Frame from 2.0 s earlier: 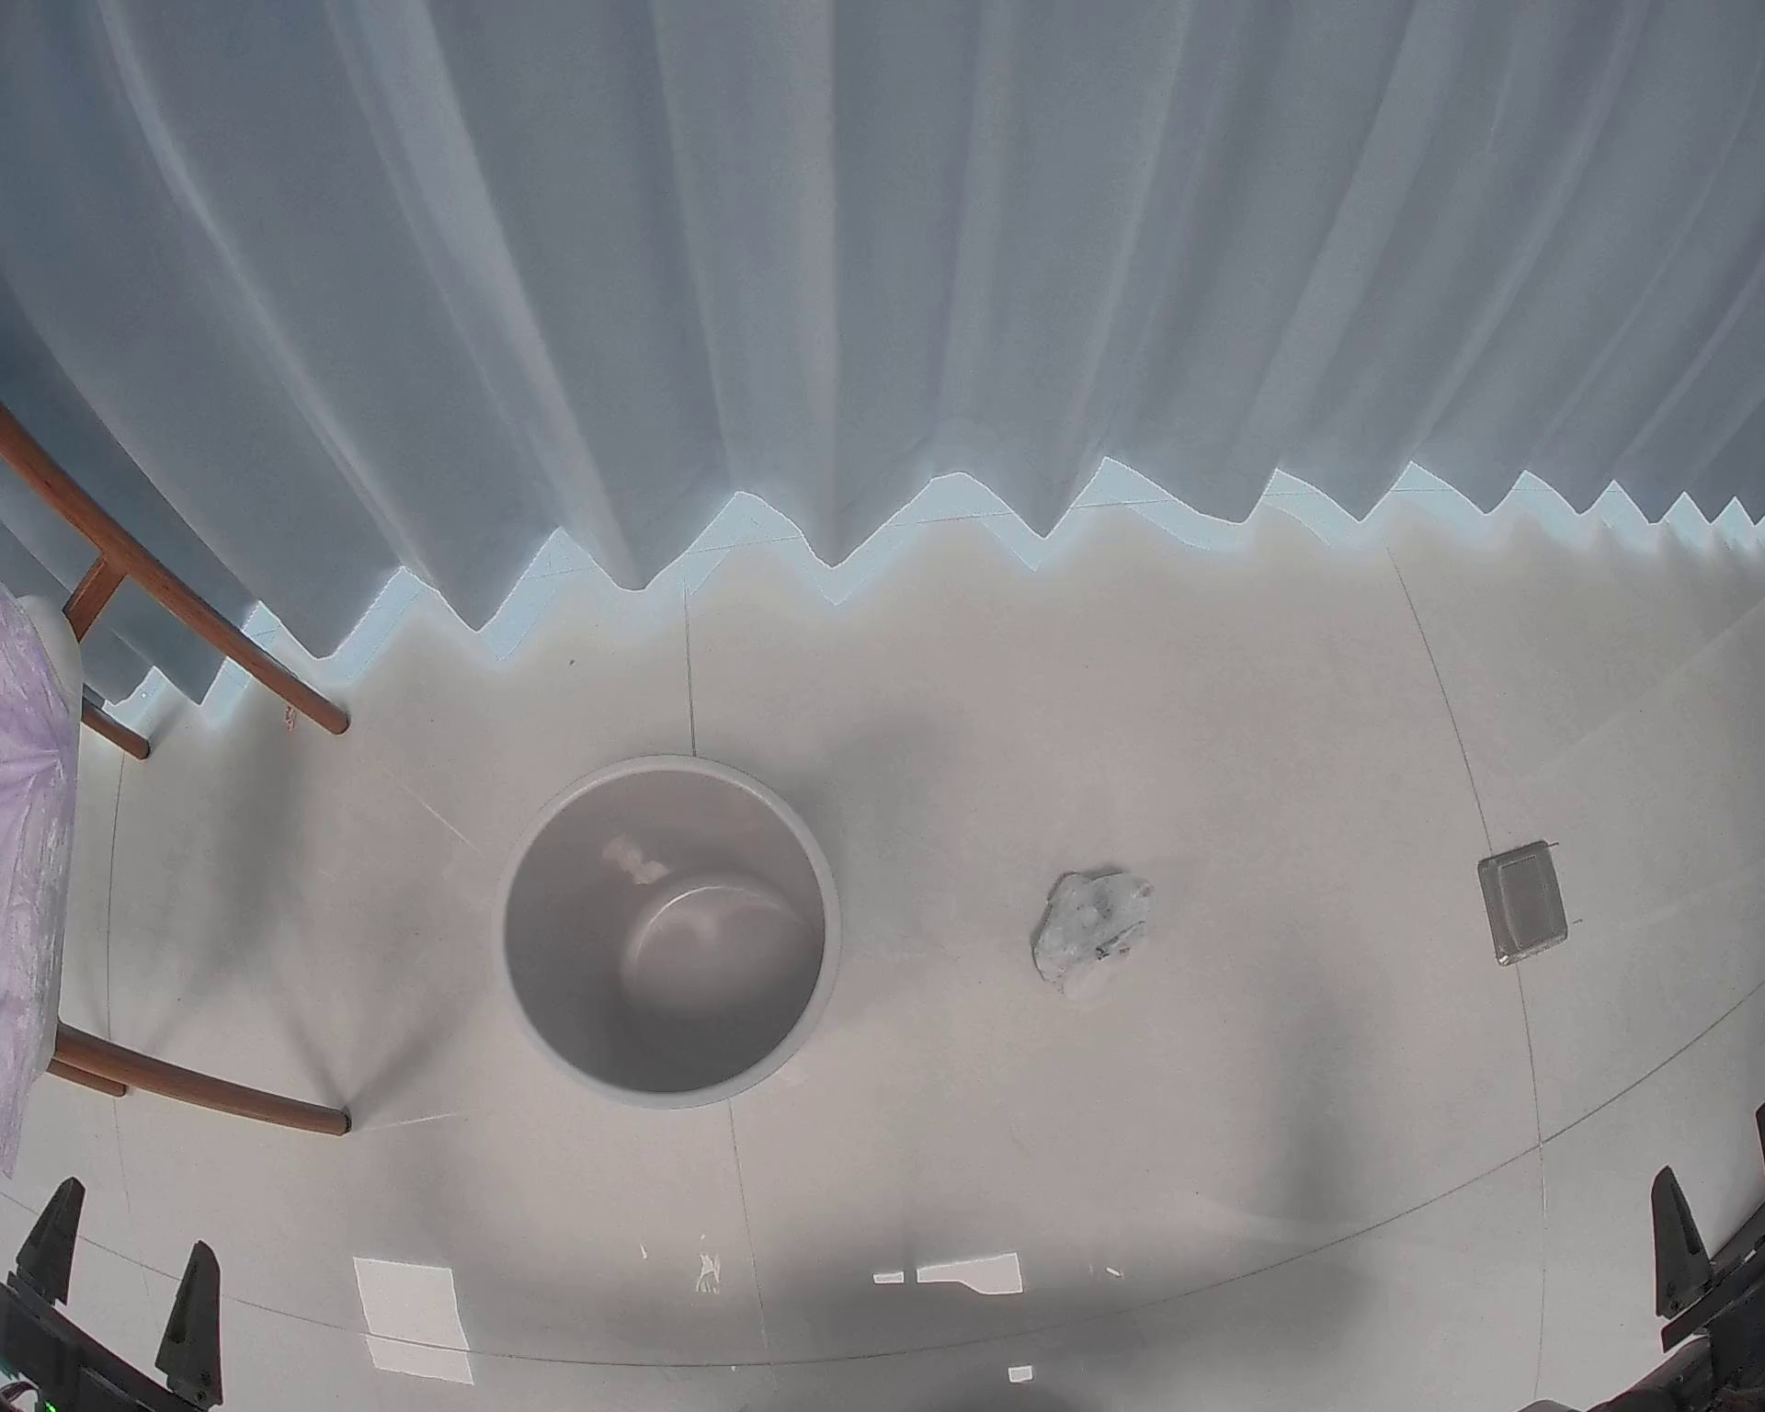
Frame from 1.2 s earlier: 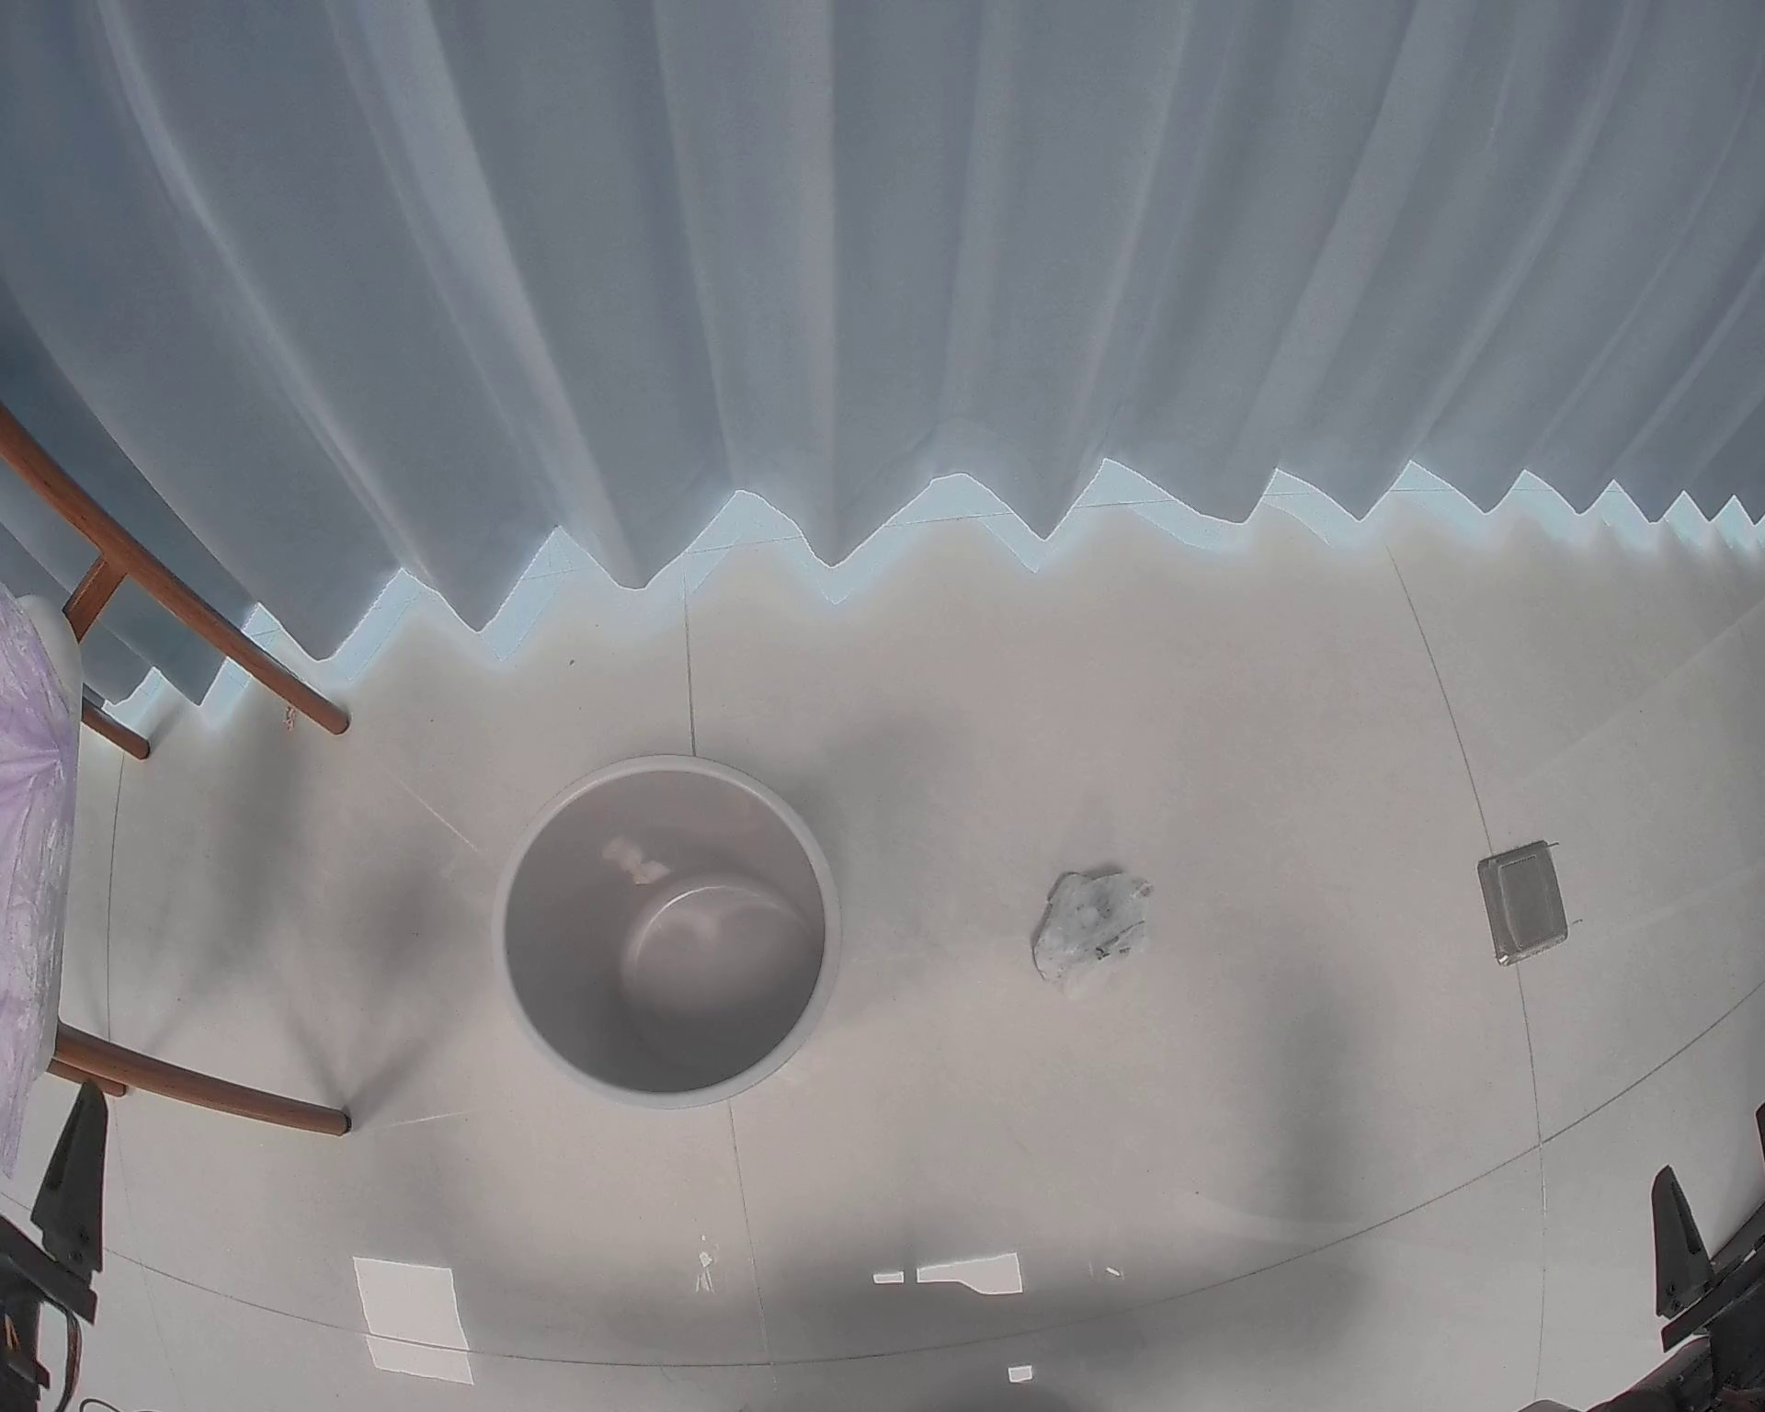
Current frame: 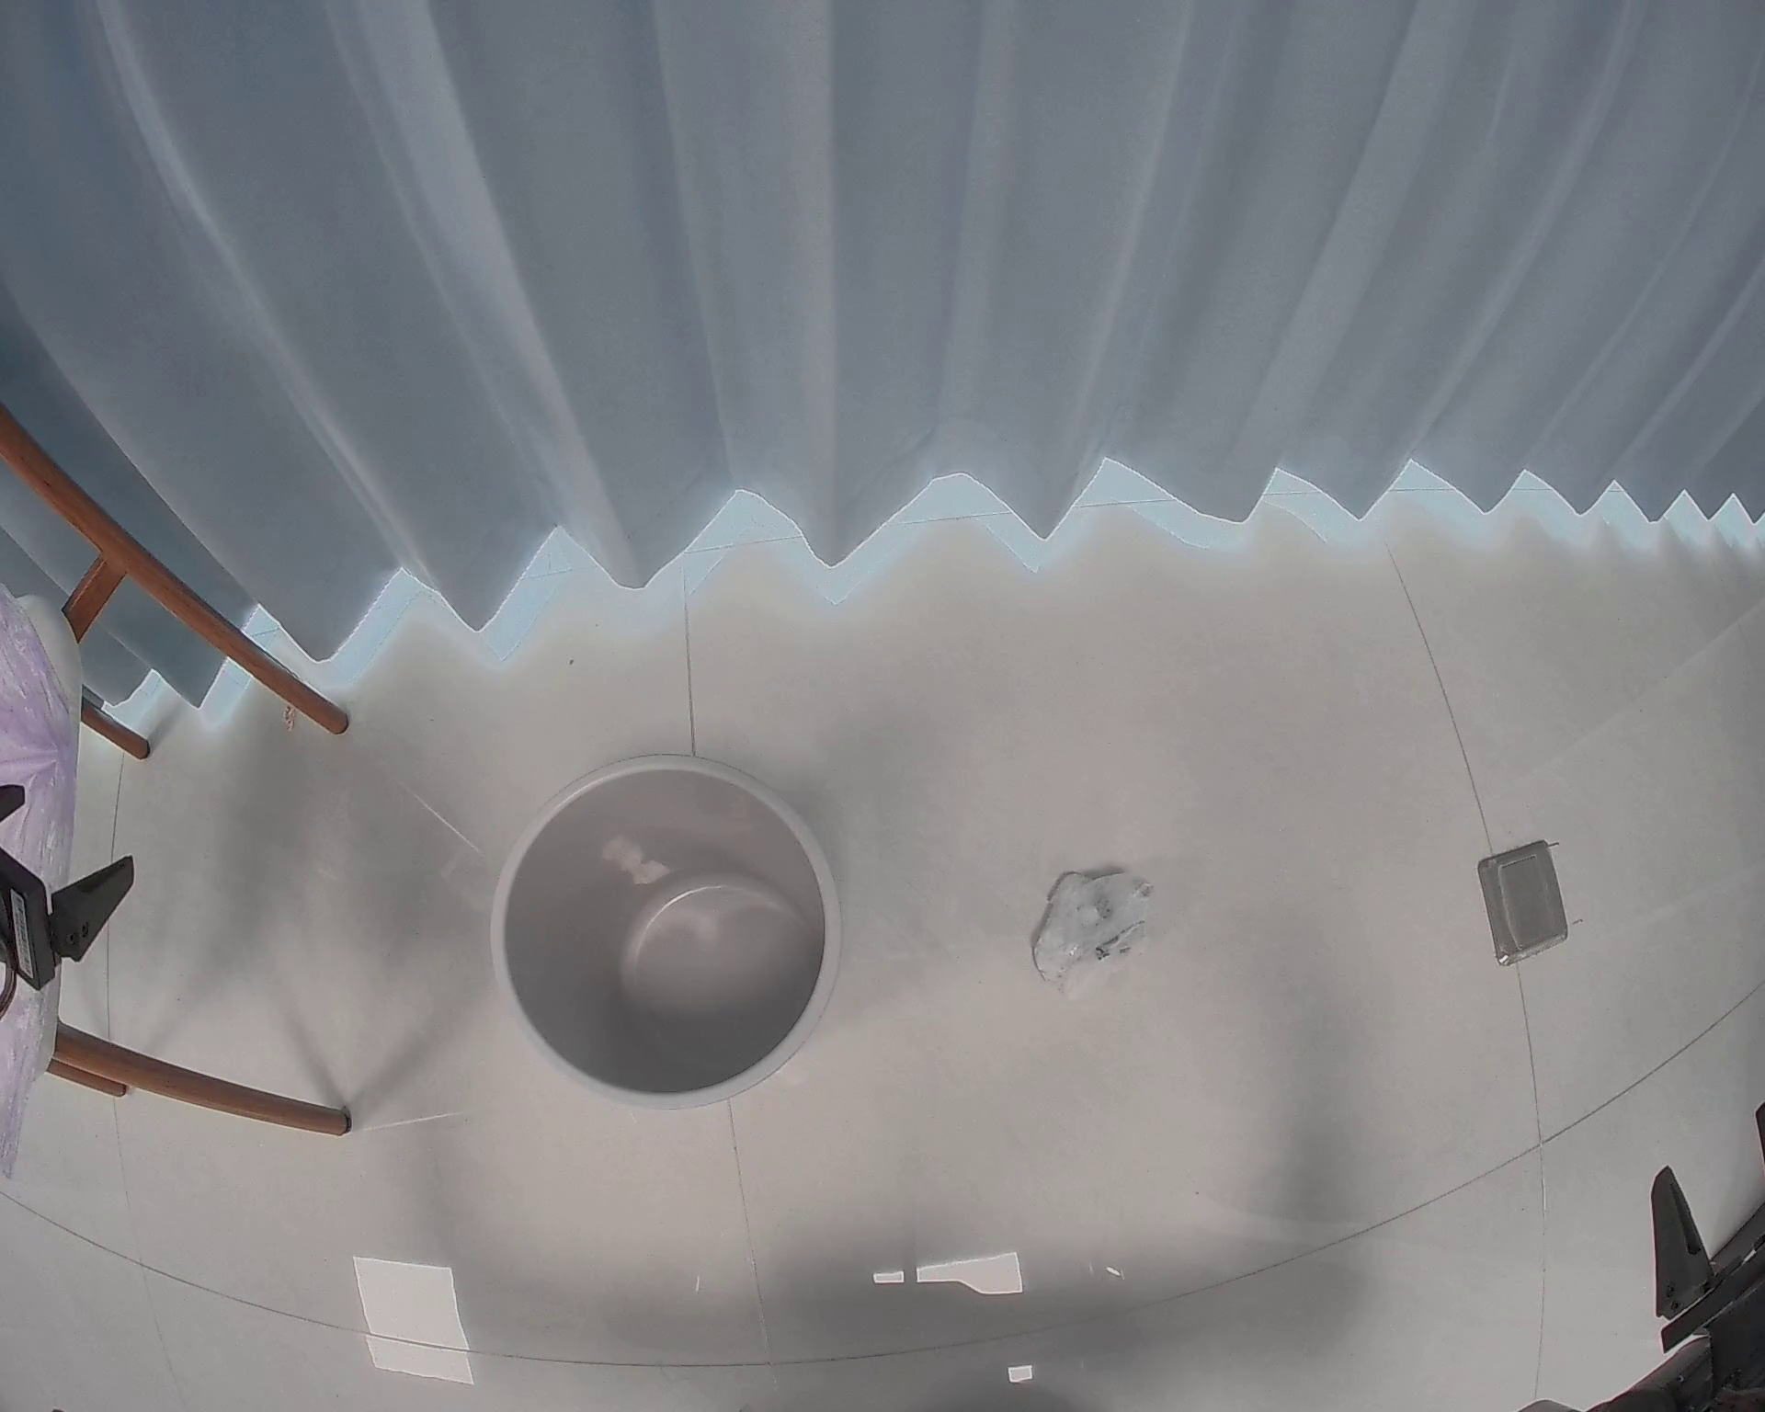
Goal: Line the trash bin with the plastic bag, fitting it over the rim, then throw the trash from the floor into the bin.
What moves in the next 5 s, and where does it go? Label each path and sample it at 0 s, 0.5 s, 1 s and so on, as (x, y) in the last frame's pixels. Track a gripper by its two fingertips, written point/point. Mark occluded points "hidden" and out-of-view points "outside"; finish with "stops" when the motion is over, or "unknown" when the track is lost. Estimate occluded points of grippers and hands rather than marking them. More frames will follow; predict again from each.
purple plastic bag: (25, 855) (25, 855) (25, 855) (25, 855) (28, 855) (41, 862) (95, 874) (218, 860) (411, 858) (495, 850) (551, 840)
robot's left gripper: (24, 796)/(127, 867) outside/(89, 853) outside/(80, 828) (17, 792)/(104, 850) (35, 807)/(85, 840) (65, 856)/(70, 859) (148, 873)/(153, 875) (334, 849)/(339, 854) (510, 906)/(516, 915) (516, 829)/(523, 837) (503, 838)/(509, 849)

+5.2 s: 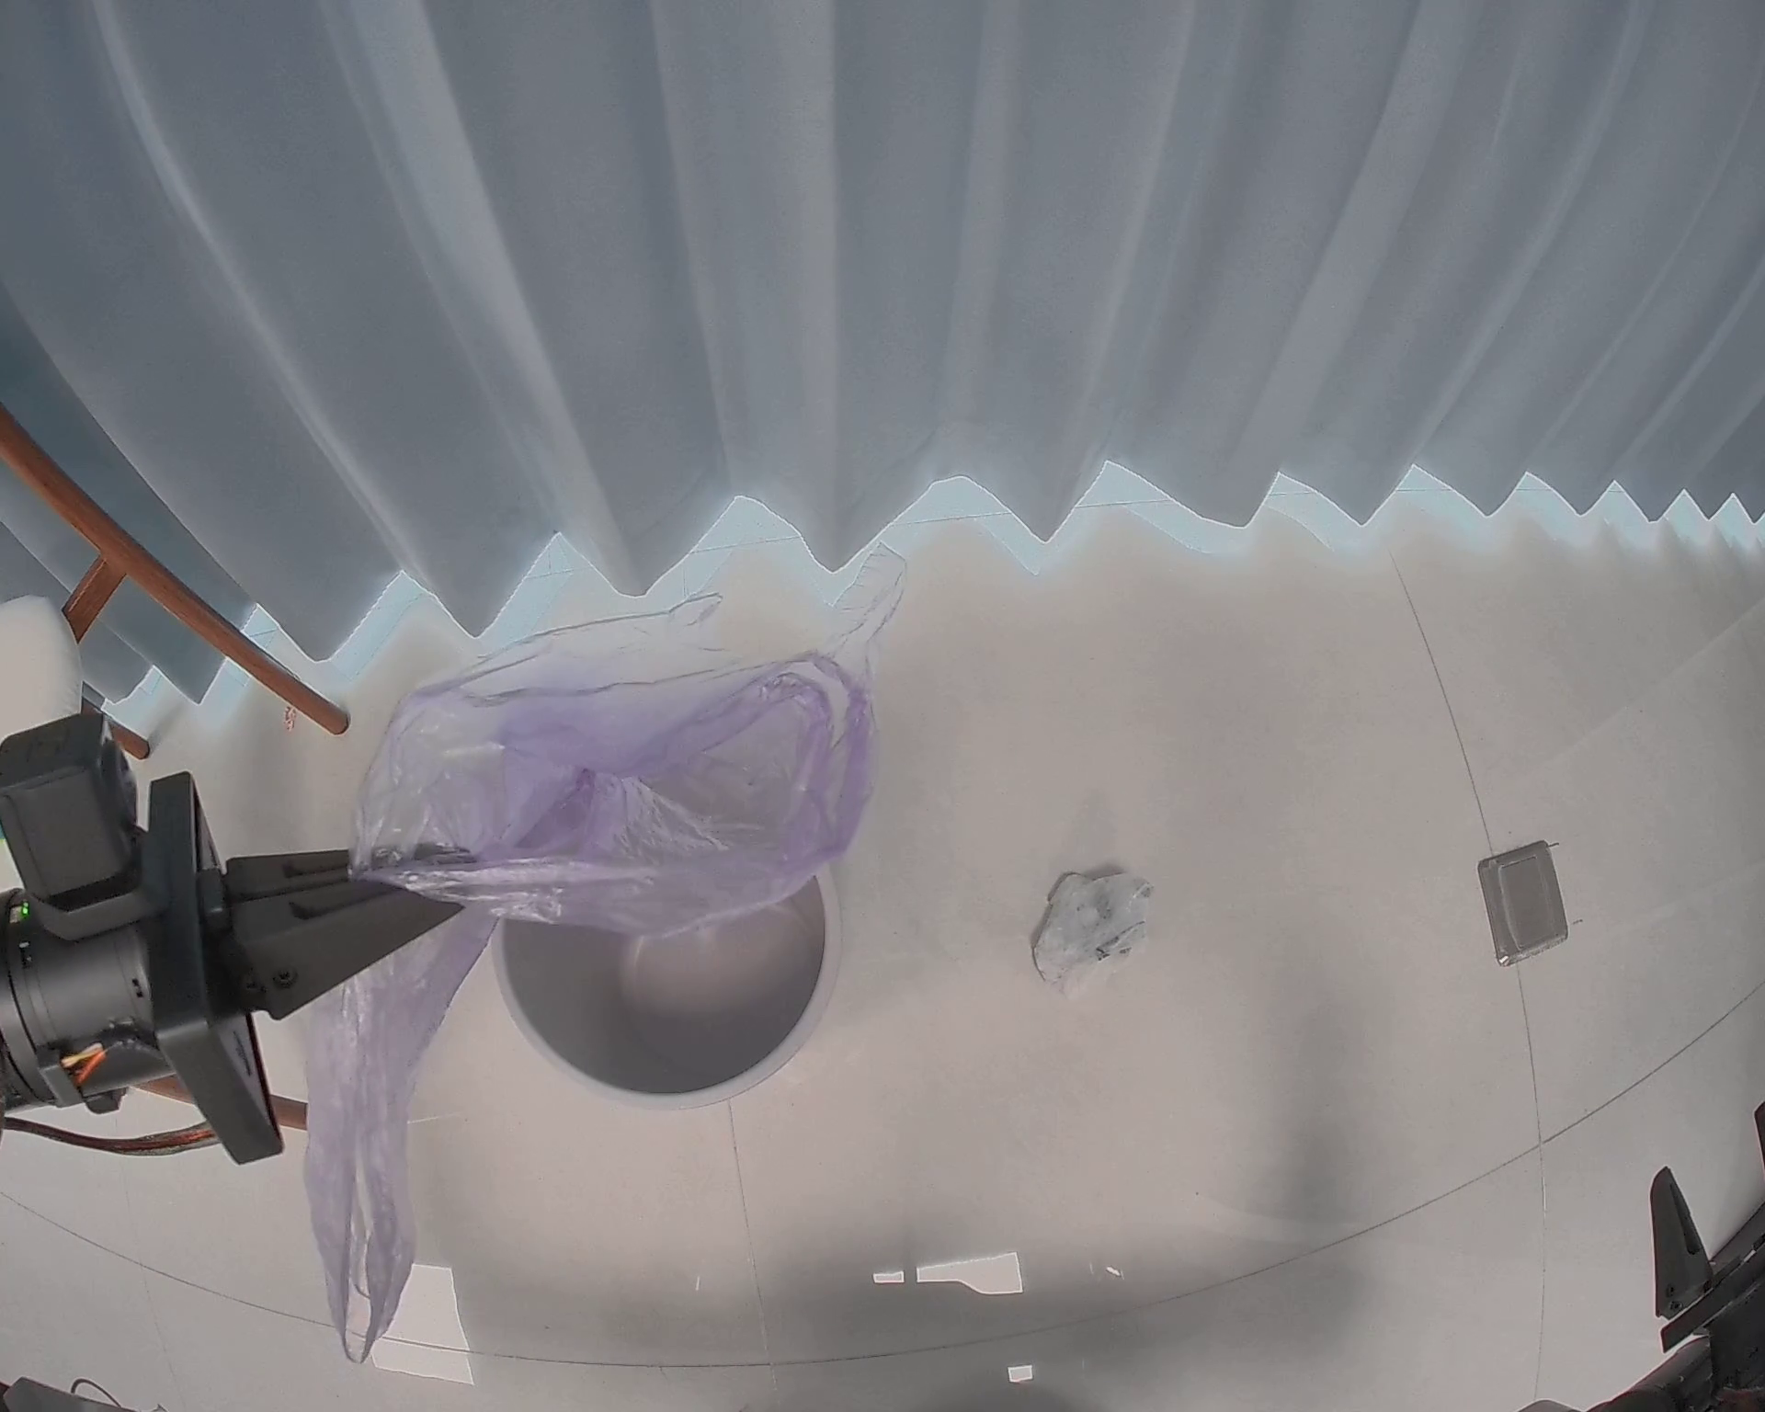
purple plastic bag: (574, 836) (560, 874) (624, 924) (675, 984) (685, 1024) (708, 1072) (714, 1110) (586, 992) (524, 918) (510, 870) (547, 855)
robot's left gripper: (464, 867)/(470, 879) (415, 891)/(420, 903) (529, 923)/(536, 936) (628, 1091)/(634, 1107) (612, 1133)/(618, 1149) (670, 1275)/(676, 1291) (564, 1105)/(571, 1117) (420, 874)/(429, 878) (370, 742)/(379, 745) (355, 707)/(363, 710) (394, 730)/(402, 733)

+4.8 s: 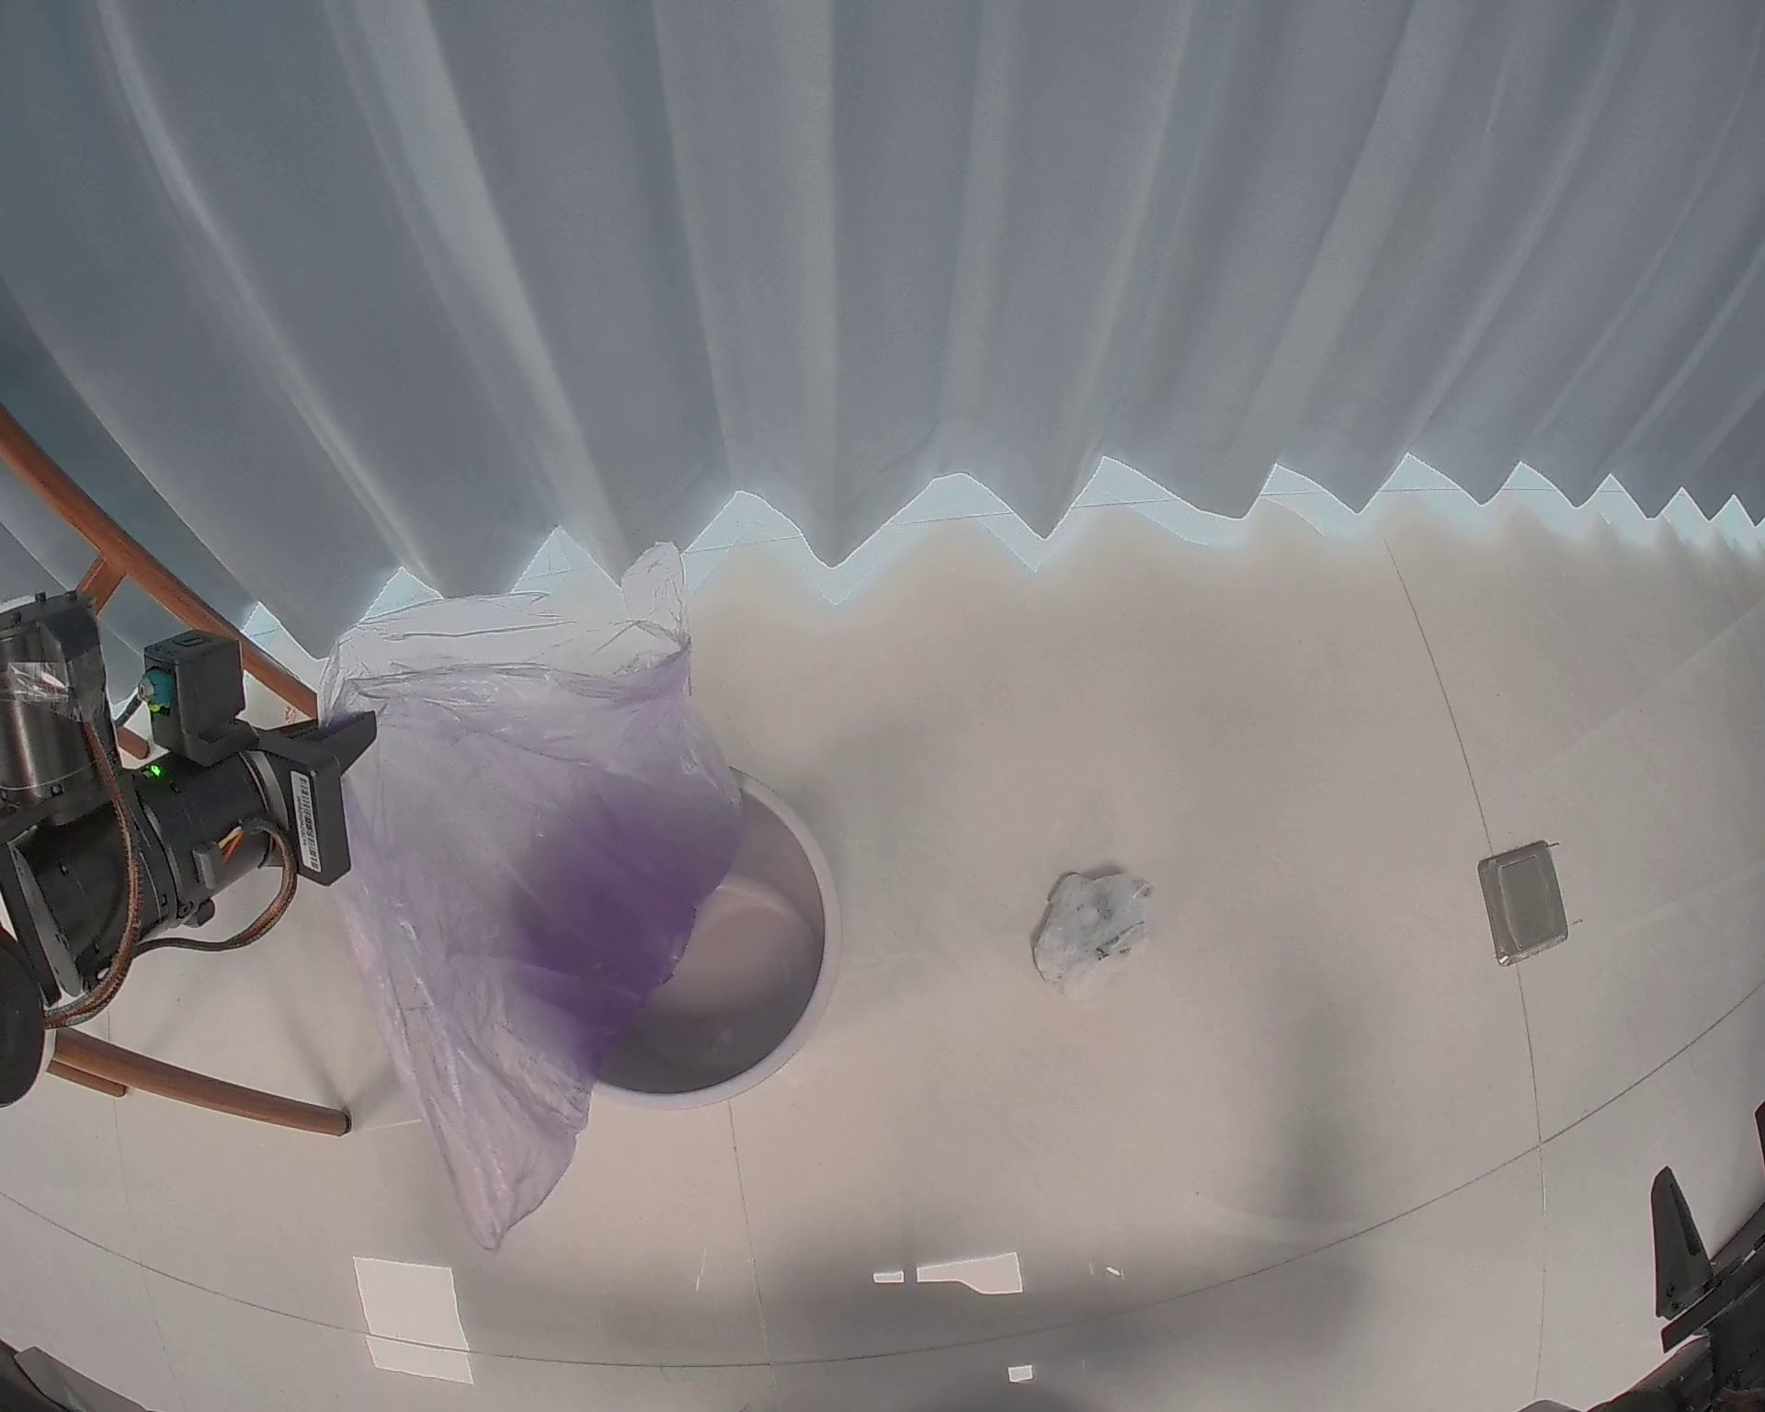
purple plastic bag: (529, 852) (574, 860) (591, 870) (621, 886) (659, 905) (687, 928) (714, 951) stops
robot's left gripper: (367, 726)/(376, 729) (422, 741)/(430, 744) (448, 752)/(457, 755) (477, 763)/(485, 765) (523, 791)/(531, 794) (596, 843)/(604, 847) (621, 870)/(630, 873) (620, 878)/(628, 882) (614, 882)/(622, 886) stops
robot's right gripper: (1666, 1177)/(1759, 1118) (1666, 1177)/(1759, 1118) (1666, 1176)/(1759, 1118) (1666, 1177)/(1759, 1118) (1666, 1176)/(1759, 1118) (1667, 1175)/(1761, 1118) (1660, 1183)/(1760, 1114) (1715, 1128)/outside (1671, 1203)/(1739, 1138) (1705, 1065)/(1712, 1093) (1615, 1001)/(1610, 1102)

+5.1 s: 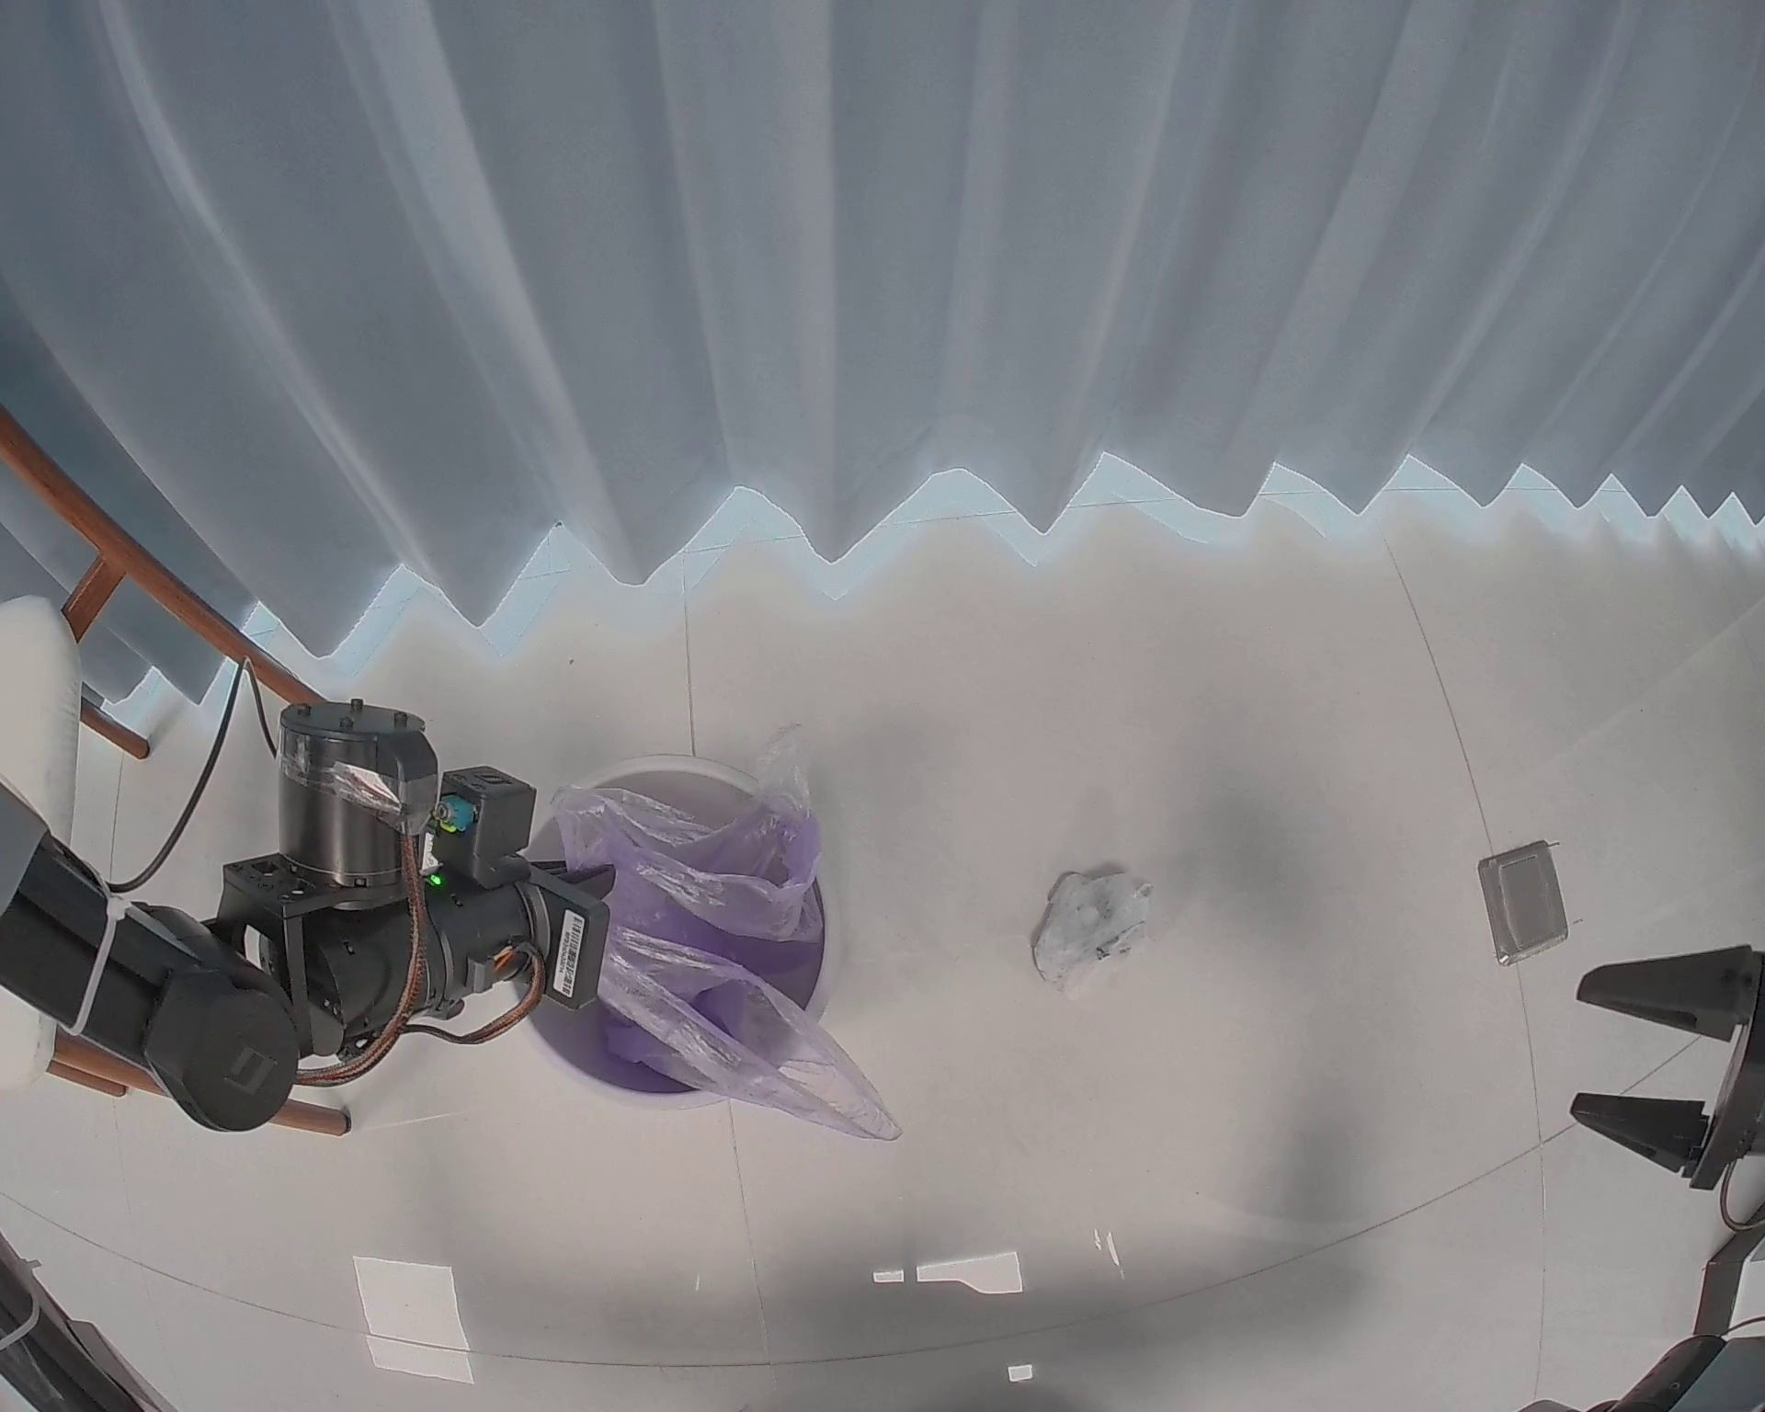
robot's left gripper: (603, 876)/(611, 879) (610, 869)/(618, 873) (616, 868)/(624, 872) (608, 884)/(616, 888) (604, 892)/(612, 896) (596, 905)/(604, 910) (595, 904)/(603, 909) (595, 904)/(603, 909) (594, 910)/(602, 914) (593, 909)/(601, 913) (614, 938)/(622, 943)
robot's right gripper: (1589, 995)/(1582, 1112) (1420, 907)/(1448, 1074) (1255, 872)/(1311, 1032) (1102, 843)/(1180, 999) (974, 842)/(1067, 989) (875, 829)/(974, 970) (807, 829)/(910, 960) (754, 825)/(859, 953) (704, 843)/(814, 965) (754, 912)/(760, 919) (782, 883)/(788, 889)

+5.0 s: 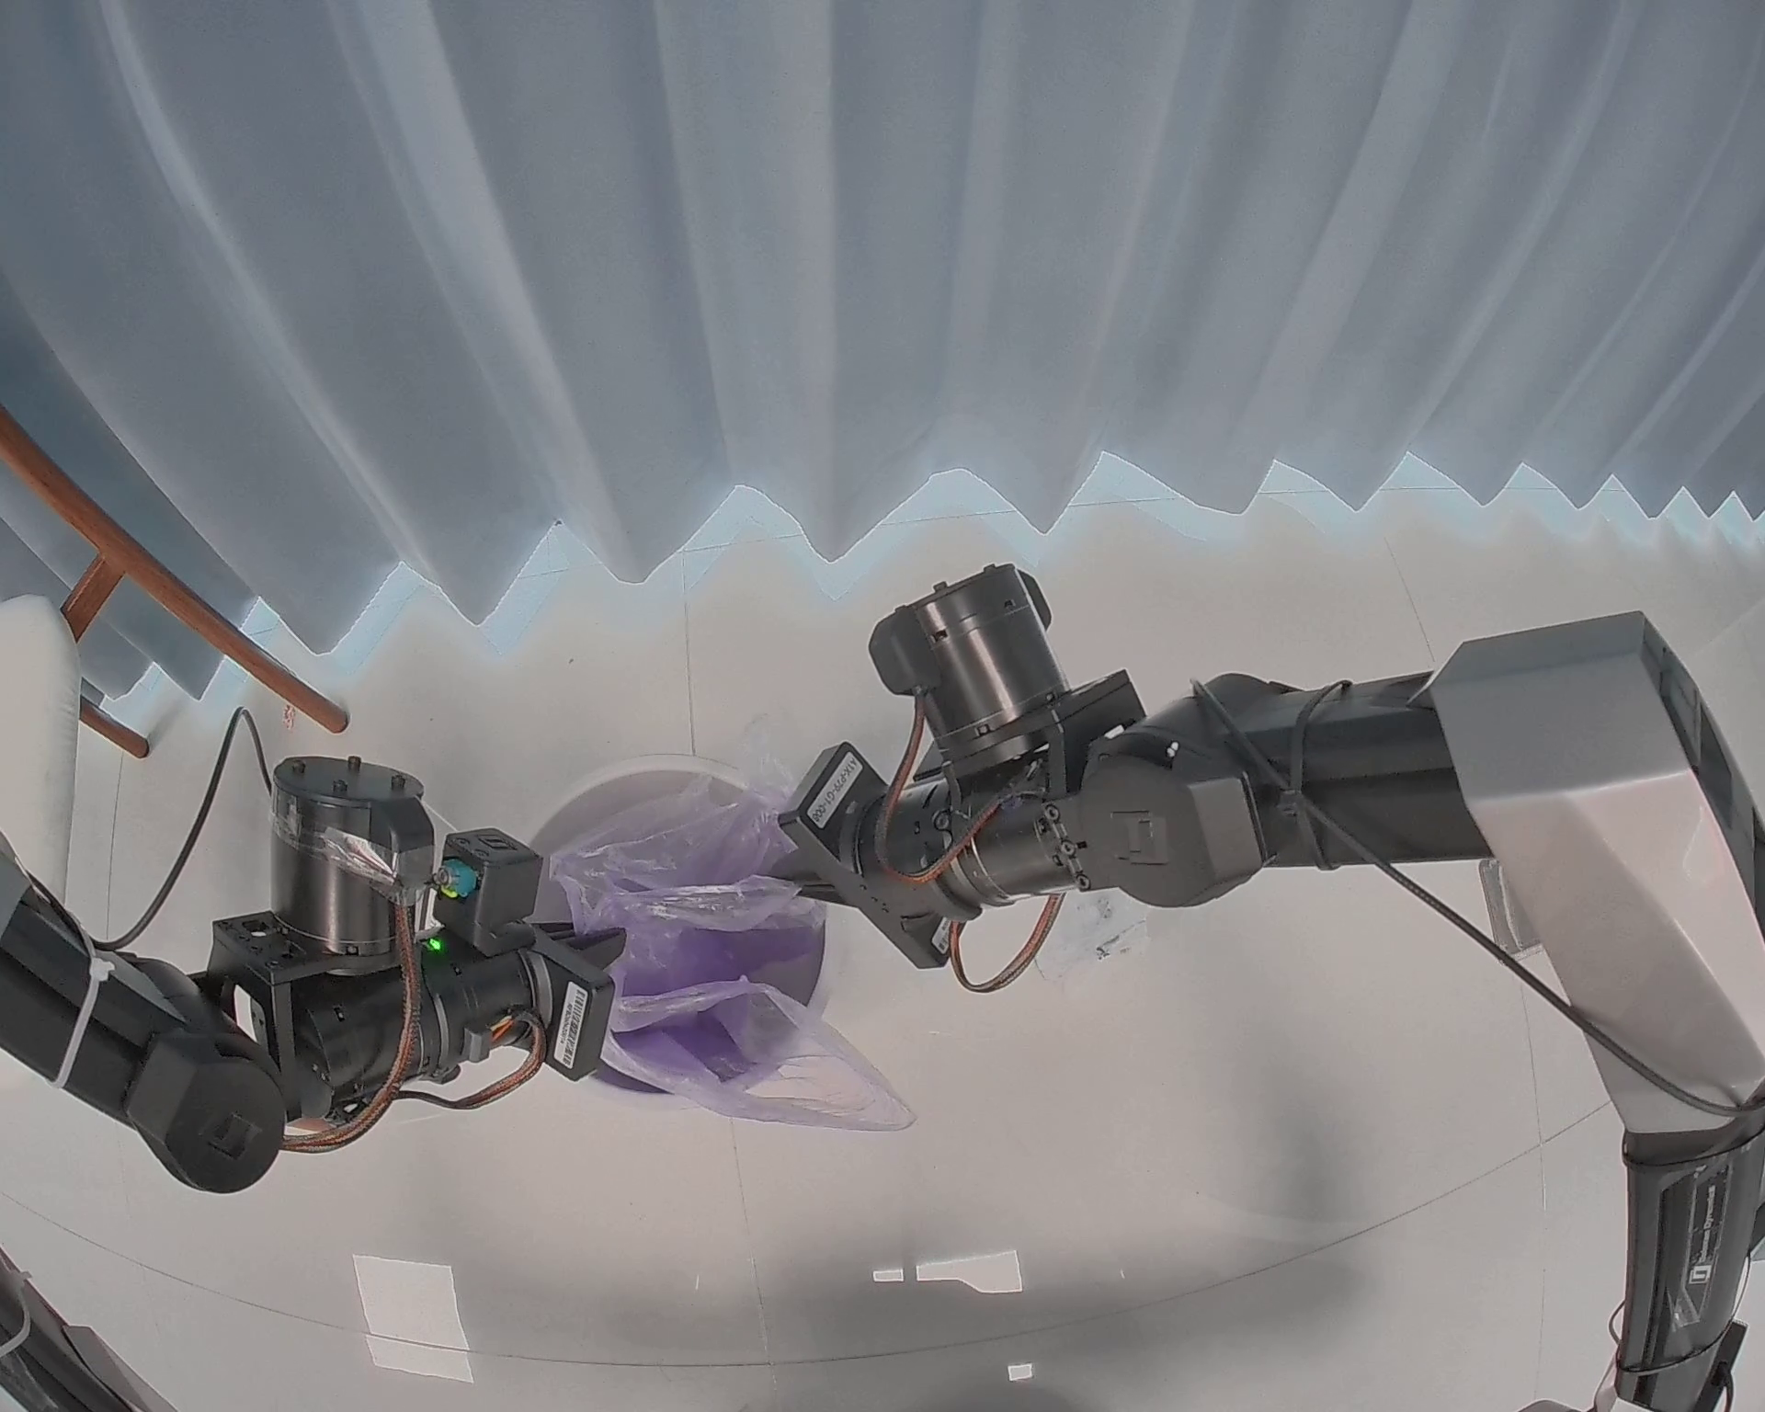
purple plastic bag: (709, 949) (698, 938) (700, 937) (702, 936) (706, 934) (714, 933) (724, 934) (729, 946) (704, 953) (681, 938) (674, 928)
robot's left gripper: (614, 938)/(622, 943) (549, 912)/(689, 978) (497, 915)/(646, 977) (437, 952)/(581, 1015) (450, 884)/(591, 928) (497, 917)/(636, 966) (542, 979)/(681, 1042) (551, 996)/(679, 1054) (586, 1052)/(593, 1055) (591, 1005)/(598, 1007) (576, 919)/(581, 914)
robot's right gripper: (782, 883)/(788, 889) (813, 832)/(821, 839) (836, 810)/(844, 816) (835, 814)/(843, 820) (833, 816)/(840, 822) (833, 803)/(841, 809) (858, 784)/(865, 791) (871, 764)/(878, 770) (874, 739)/(881, 746) (836, 759)/(845, 766) (805, 732)/(813, 739)

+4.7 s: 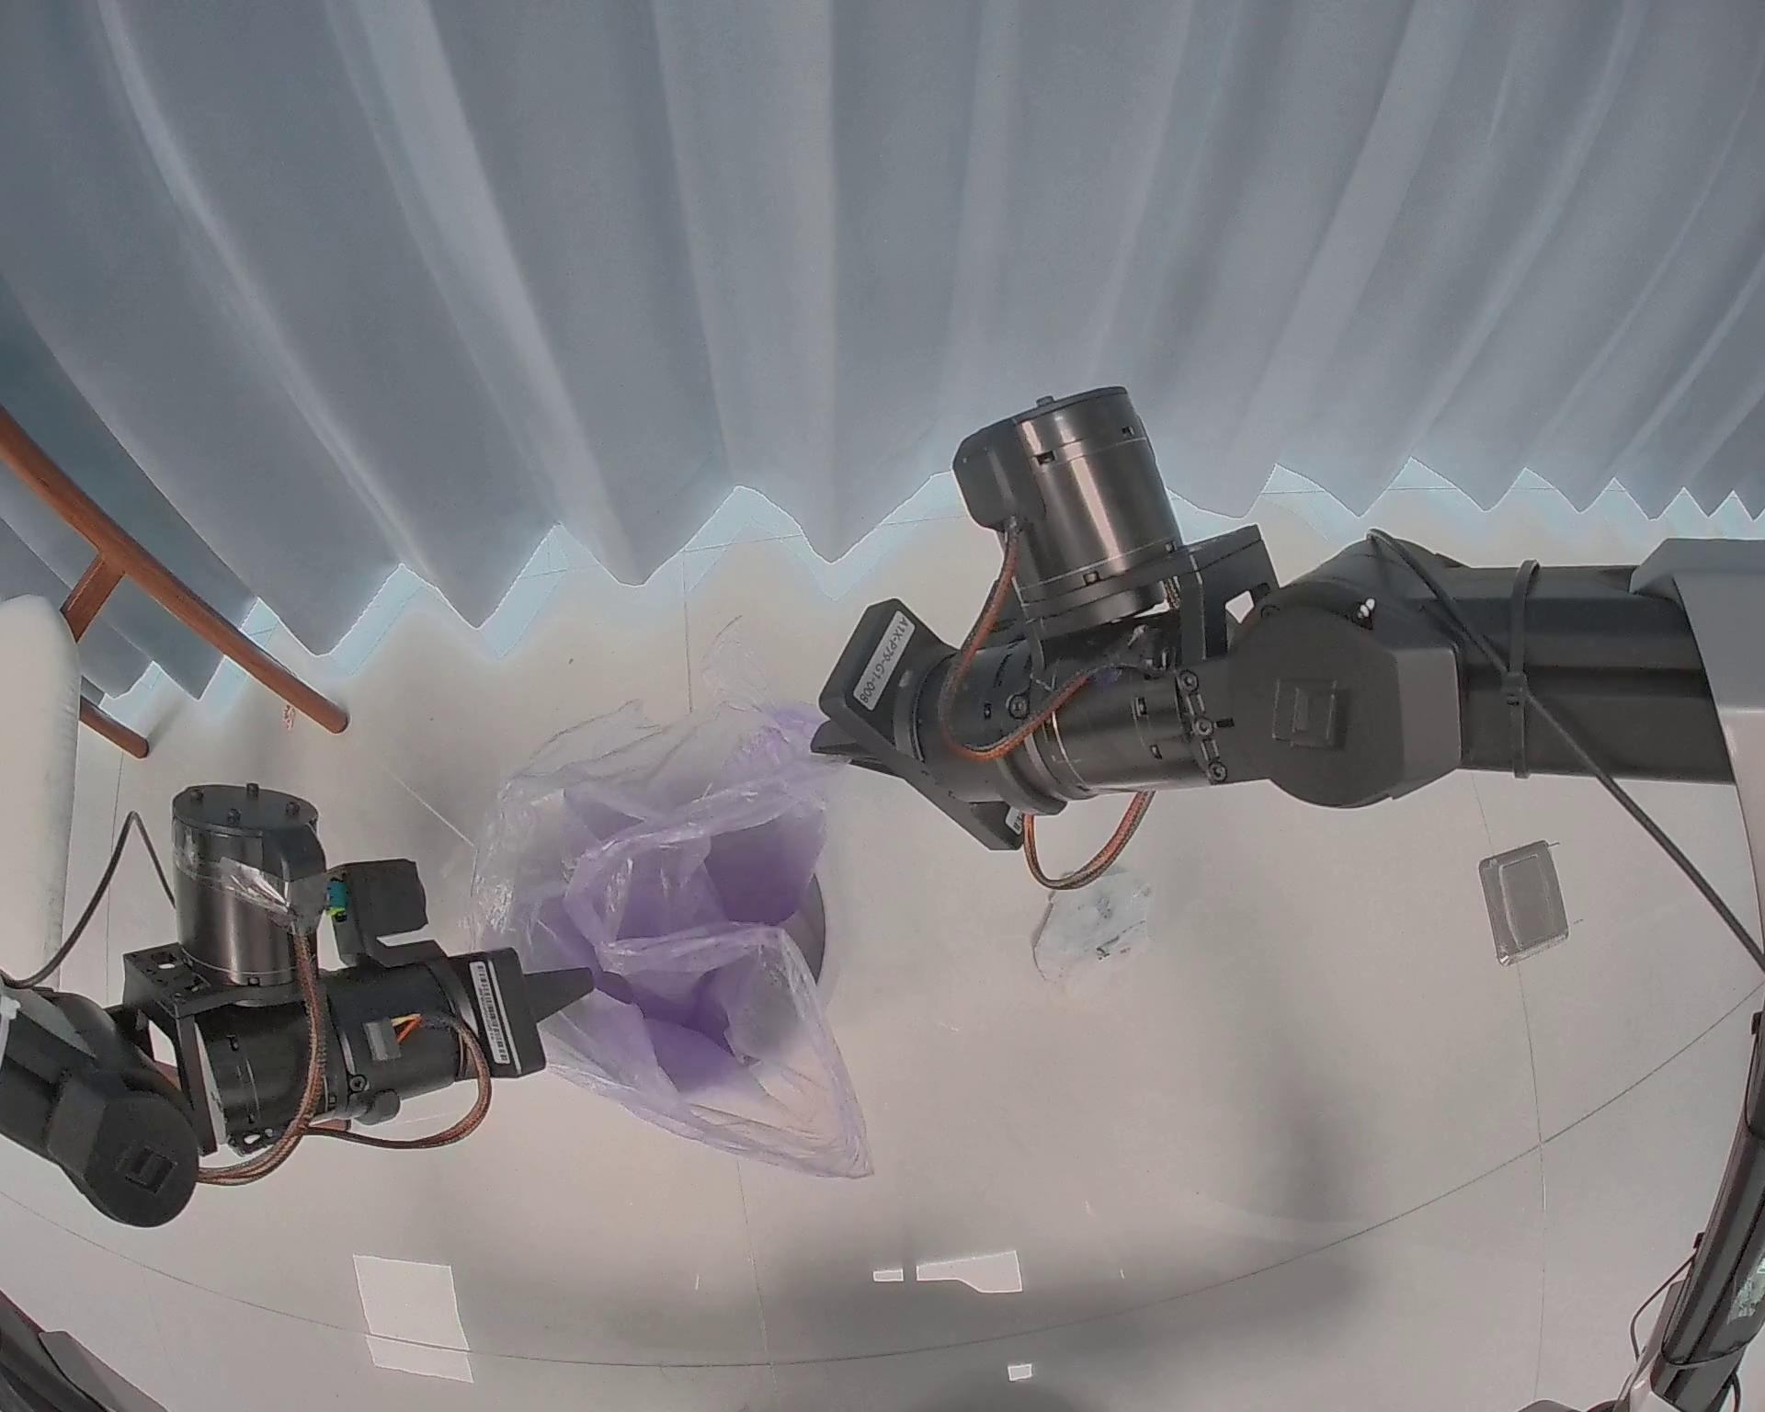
purple plastic bag: (676, 927) (672, 929) (669, 931) (664, 912) (680, 919) (708, 956) (735, 997) (761, 1037) (743, 999) (715, 957) (687, 934)
robot's left gripper: (585, 985)/(591, 984) (569, 909)/(572, 903) (559, 995)/(564, 993) (519, 938)/(525, 937) (472, 919)/(477, 917) (463, 899)/(469, 897) (536, 949)/(542, 948) (534, 939)/(540, 939) (444, 807)/(450, 806) (364, 758)/(370, 756) (349, 766)/(354, 764)
robot's right gripper: (826, 751)/(835, 757) (788, 716)/(797, 722) (787, 718)/(796, 723) (826, 761)/(834, 765) (928, 785)/(935, 788) (966, 917)/(973, 920) (983, 1020)/(990, 1023) (958, 934)/(1077, 992) (1006, 950)/(1153, 1035) (987, 1027)/(1143, 1113) (932, 992)/(1085, 1064)

